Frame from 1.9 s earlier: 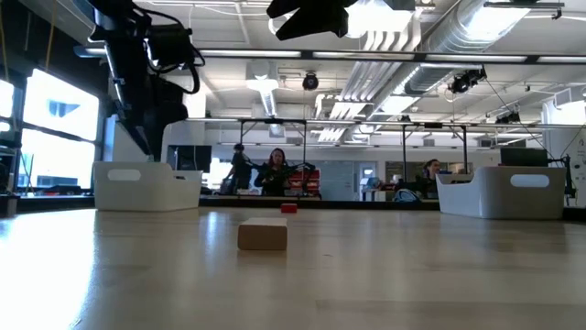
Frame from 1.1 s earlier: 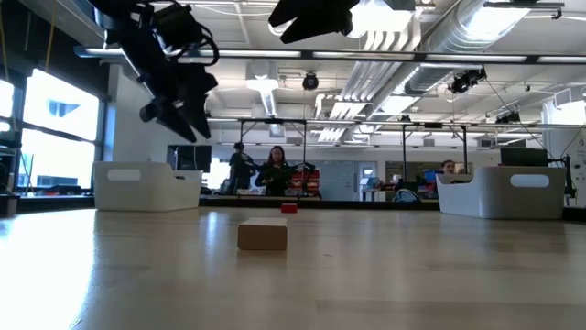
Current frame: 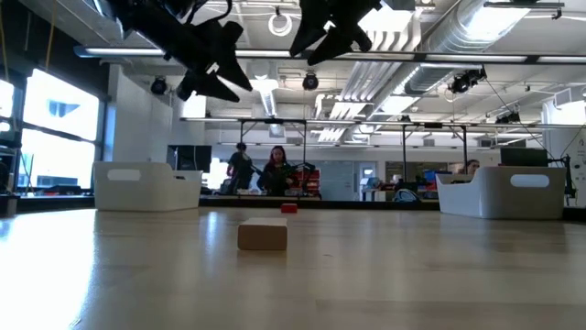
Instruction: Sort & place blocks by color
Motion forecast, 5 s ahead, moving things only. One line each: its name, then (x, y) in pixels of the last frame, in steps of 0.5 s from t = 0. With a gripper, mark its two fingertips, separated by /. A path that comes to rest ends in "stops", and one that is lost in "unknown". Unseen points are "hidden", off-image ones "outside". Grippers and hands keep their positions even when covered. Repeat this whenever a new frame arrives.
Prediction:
robot's left gripper: (239, 99)/(250, 89) (239, 76)/(252, 67) (256, 72)/(270, 66) (271, 133)/(287, 127) (278, 174)/(295, 167) (278, 182)/(296, 178) (280, 184)/(298, 179) (280, 205)/(298, 200) (266, 207)/(284, 203) (267, 206)/(279, 205) (272, 205)/(277, 205)
robot's right gripper: (290, 56)/(306, 64) (314, 54)/(329, 61) (334, 73)/(350, 74) (339, 79)/(354, 80) (340, 81)/(356, 82) (338, 81)/(354, 83) stops

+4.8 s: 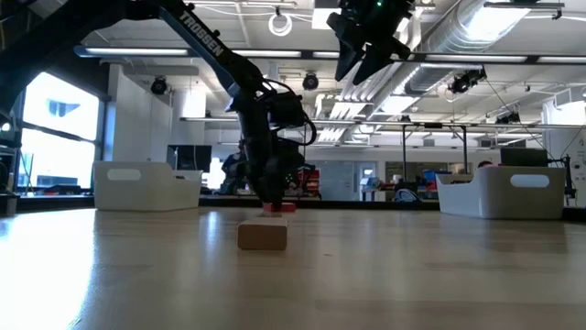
red block: (279, 207) (285, 203) (289, 188) (299, 159) (310, 92) (309, 25) (305, 2) (315, 2) (326, 2) (363, 19) (402, 72)
robot's left gripper: (270, 204)/(275, 205) (278, 199)/(282, 198) (275, 190)/(278, 187) (287, 170)/(289, 163) (303, 102)/(300, 88) (300, 21)/(293, 3) (316, 1)/outside outside (325, 14)/outside (329, 42)/(320, 6) (310, 102)/(309, 86)
robot's right gripper: (337, 81)/(353, 85) (333, 81)/(347, 87) (336, 71)/(343, 81) (354, 57)/(350, 69) (369, 36)/(358, 51) (349, 2)/(336, 13) outside outside outside (359, 17)/(358, 19) (399, 69)/(398, 70)

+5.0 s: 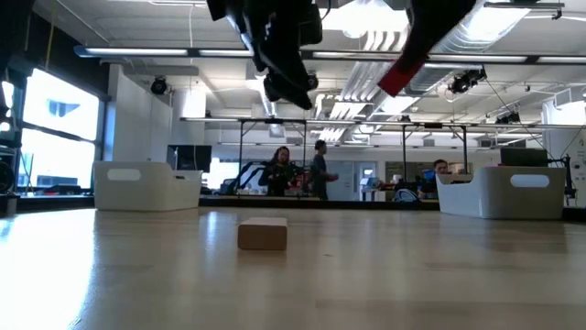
red block: (402, 72) (433, 102) (457, 122) (472, 131) (482, 141) (489, 164) hidden hidden hidden hidden hidden
robot's left gripper: (310, 102)/(309, 86) (284, 120)/(280, 109) (254, 144)/(244, 133) (259, 132)/(235, 120) (284, 117)/(248, 116) (278, 104)/(231, 110) (273, 84)/(218, 99) (295, 110)/(238, 127) (302, 168)/(244, 186) (301, 225)/(246, 241) (267, 239)/(239, 244)
robot's right gripper: (399, 69)/(398, 70) (434, 110)/(435, 109) (454, 121)/(457, 119) (471, 132)/(473, 130) (484, 142)/(485, 141) (483, 151)/(487, 148) (477, 152)/(487, 147) (473, 153)/(483, 148) (467, 154)/(477, 149) stops

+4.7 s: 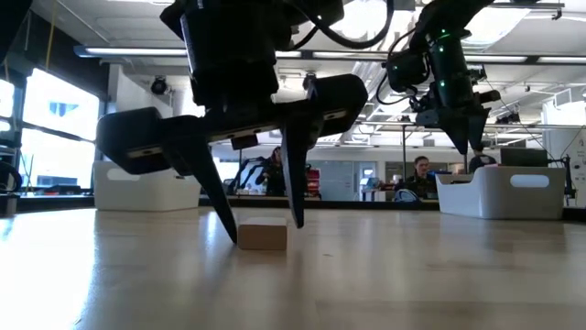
tan wooden block: (263, 234) (251, 233) (229, 200) (177, 155) (128, 98) hidden hidden hidden hidden hidden hidden
robot's left gripper: (294, 231)/(241, 245) (259, 241)/(236, 245) (249, 195)/(228, 196) (196, 166)/(174, 165) (154, 87)/(129, 81) (84, 79)/(58, 73) outside outside outside (65, 24)/outside outside
robot's right gripper: (465, 154)/(476, 149) (465, 154)/(475, 149) (458, 152)/(467, 147) (450, 148)/(459, 143) (446, 147)/(455, 142) (440, 147)/(449, 142) (436, 147)/(446, 143) (435, 148)/(445, 144) (437, 148)/(446, 145) (423, 144)/(430, 142) (381, 118)/(384, 121)

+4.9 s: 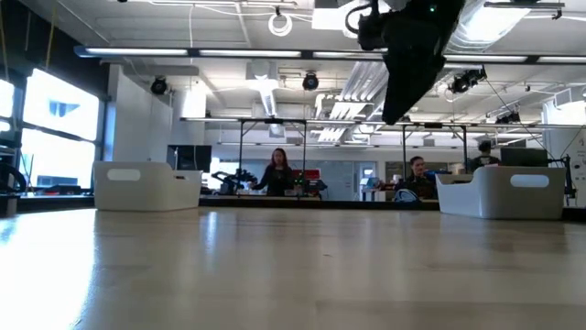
robot's left gripper: outside outside (115, 31)/(77, 8) (137, 72)/(115, 62) (145, 81)/(124, 72) stops
robot's right gripper: (386, 124)/(390, 126) (370, 102)/(371, 107) (368, 101)/(368, 106) (366, 109)/(366, 115) (378, 57)/(379, 64) (414, 77)/(415, 87) (424, 93)/(423, 104) (435, 106)/(432, 117) (438, 93)/(436, 103) (449, 74)/(446, 83) (450, 85)/(448, 93)

